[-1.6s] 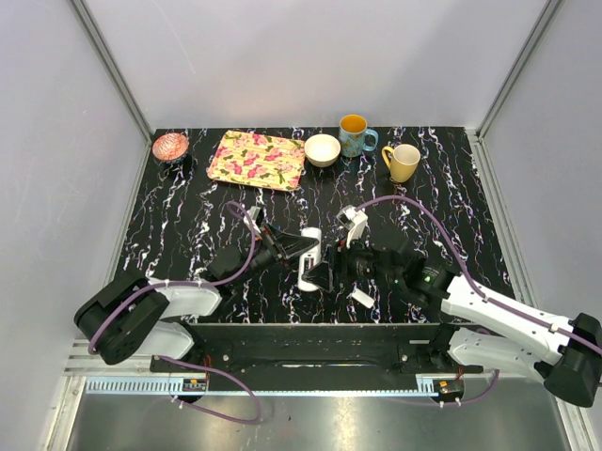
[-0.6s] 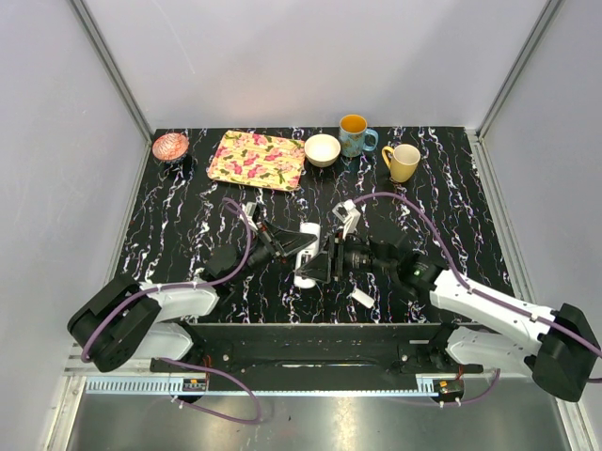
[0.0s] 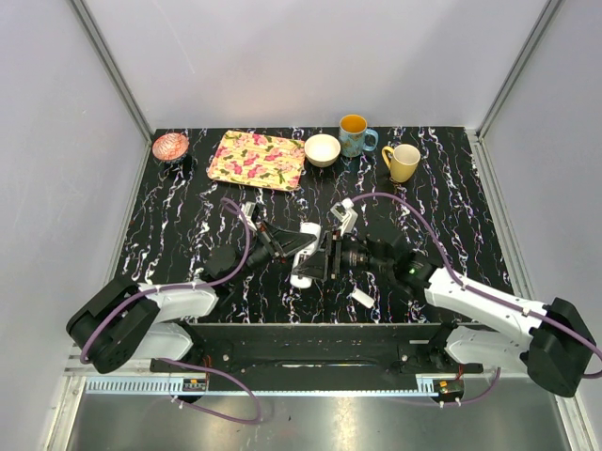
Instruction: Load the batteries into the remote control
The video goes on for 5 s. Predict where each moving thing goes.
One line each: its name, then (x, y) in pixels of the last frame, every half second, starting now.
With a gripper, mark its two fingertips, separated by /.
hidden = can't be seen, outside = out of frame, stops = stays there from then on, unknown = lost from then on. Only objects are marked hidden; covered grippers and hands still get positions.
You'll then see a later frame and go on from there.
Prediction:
white remote control: (306, 255) (304, 260) (301, 265) (270, 260) (259, 259) (260, 261) stops
left gripper: (317, 237)/(311, 242) (316, 242)/(310, 248) (312, 246)/(308, 252) (278, 242)/(273, 248) (265, 242)/(261, 248) (266, 242)/(262, 249) stops
right gripper: (293, 270)/(295, 273) (303, 265)/(305, 269) (313, 260)/(316, 264) (326, 262)/(330, 263) (281, 231)/(287, 233) (279, 224)/(287, 226) (291, 221)/(300, 222) (287, 218)/(297, 218) (280, 222)/(289, 223) (279, 229)/(287, 230) (279, 230)/(286, 231)

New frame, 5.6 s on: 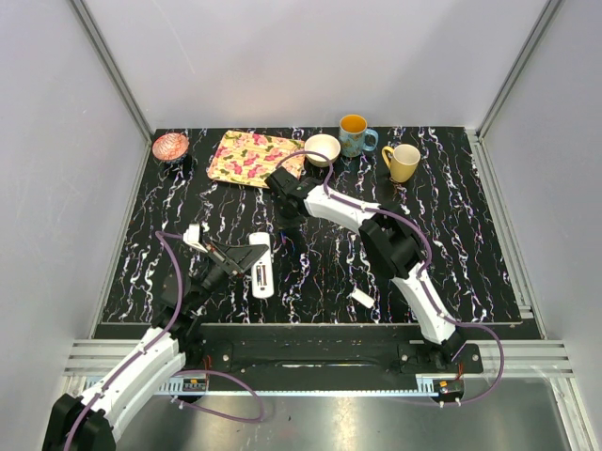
white remote control: (262, 265) (263, 266) (278, 257) (292, 250) (301, 245) (302, 245) stops
blue and purple battery: (283, 238) (301, 244) (331, 236) (325, 238) (312, 243) (307, 247) (307, 249) (307, 250) stops
left gripper: (269, 246)/(264, 252) (271, 246)/(266, 253) (286, 238)/(282, 244) (300, 231)/(295, 237) (308, 226)/(303, 233) (308, 226)/(303, 233) stops
right gripper: (280, 232)/(285, 232) (298, 239)/(303, 239) (329, 229)/(332, 232) (323, 228)/(326, 234) (310, 232)/(314, 239) (307, 237)/(310, 243) (307, 238)/(309, 244) (307, 239)/(310, 245) stops

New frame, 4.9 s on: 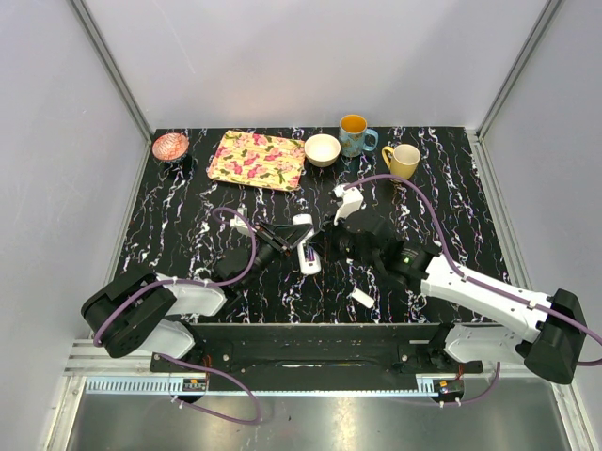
white remote control: (307, 244) (307, 246) (307, 246) (307, 245) (307, 245) (305, 242) (302, 240) (302, 240) (302, 240) (305, 241) (297, 237)
blue and purple battery: (309, 253) (310, 255) (310, 255) (317, 263) (324, 271) (330, 275) stops
right gripper: (308, 242)/(310, 247) (308, 244)/(311, 249) (309, 245)/(313, 250) (312, 247)/(316, 252) (314, 248)/(319, 254) (313, 246)/(318, 252) (310, 241)/(314, 246) (302, 245)/(304, 249) (294, 251)/(297, 255) stops

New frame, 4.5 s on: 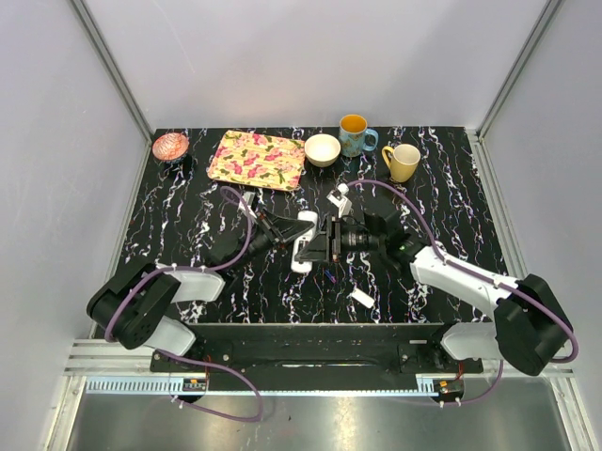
white remote control: (305, 241) (297, 237) (293, 235) (293, 235) (294, 235) (295, 237) (298, 244) (301, 252) stops
left gripper: (314, 224)/(309, 230) (306, 219)/(301, 226) (301, 217)/(297, 223) (302, 217)/(297, 223) (304, 217)/(298, 223) (306, 218)/(300, 225) (308, 225)/(303, 231) (309, 231)/(304, 236) (309, 237)/(304, 241) stops

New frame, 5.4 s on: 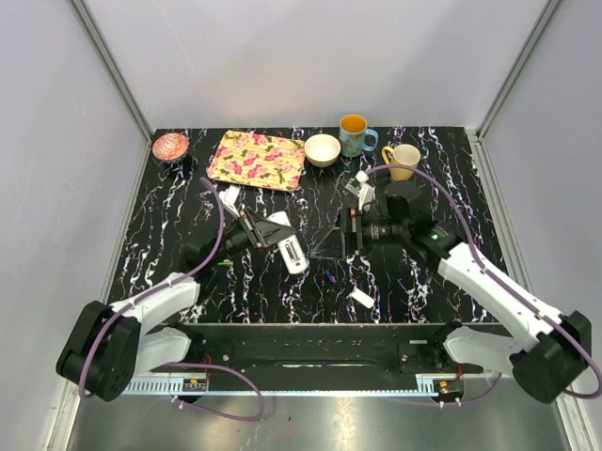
white remote control: (288, 242) (276, 254) (272, 259) (270, 262) (270, 263) (270, 264) stops
left gripper: (295, 230)/(289, 236) (282, 241)/(276, 247) (278, 245)/(272, 251) (276, 248)/(270, 255) (276, 249)/(270, 256) (276, 250)/(270, 257) stops
right gripper: (309, 254)/(312, 257) (327, 255)/(333, 257) (330, 261)/(340, 260) (328, 260)/(339, 260) (321, 265)/(333, 262) (325, 268)/(337, 264) (321, 278)/(336, 273) (321, 281)/(336, 275) (323, 278)/(337, 272) (326, 275)/(334, 271) (326, 273)/(332, 271)

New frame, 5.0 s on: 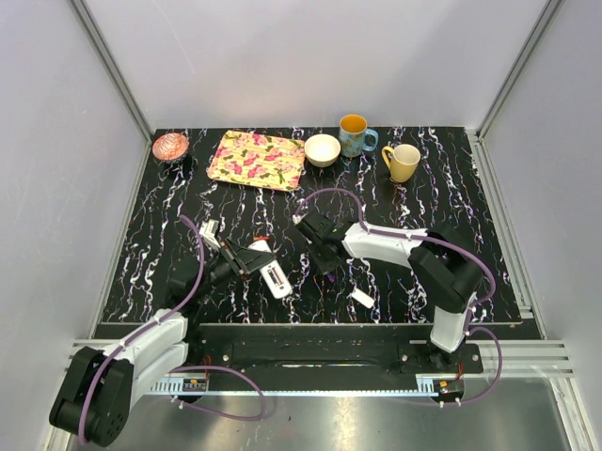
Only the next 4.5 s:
white remote control: (270, 269) (277, 261) (288, 254) (292, 254) (294, 252) (294, 251) (293, 252) (293, 253) (294, 252) (294, 247)
blue and purple battery: (330, 275) (322, 250) (306, 253) (299, 254) (299, 258) (300, 258) (298, 260) (299, 260) (299, 259) (300, 255)
left gripper: (276, 255)/(270, 260) (282, 246)/(277, 253) (292, 239)/(287, 245) (295, 239)/(289, 245) (296, 237)/(291, 243) (296, 236)/(291, 243) (296, 237)/(290, 244) (296, 238)/(291, 244) (297, 237)/(291, 243) (297, 232)/(292, 239)
right gripper: (325, 273)/(332, 272) (320, 247)/(325, 248) (303, 247)/(308, 250) (296, 247)/(301, 250) (295, 252)/(300, 254) (296, 256)/(301, 258) stops

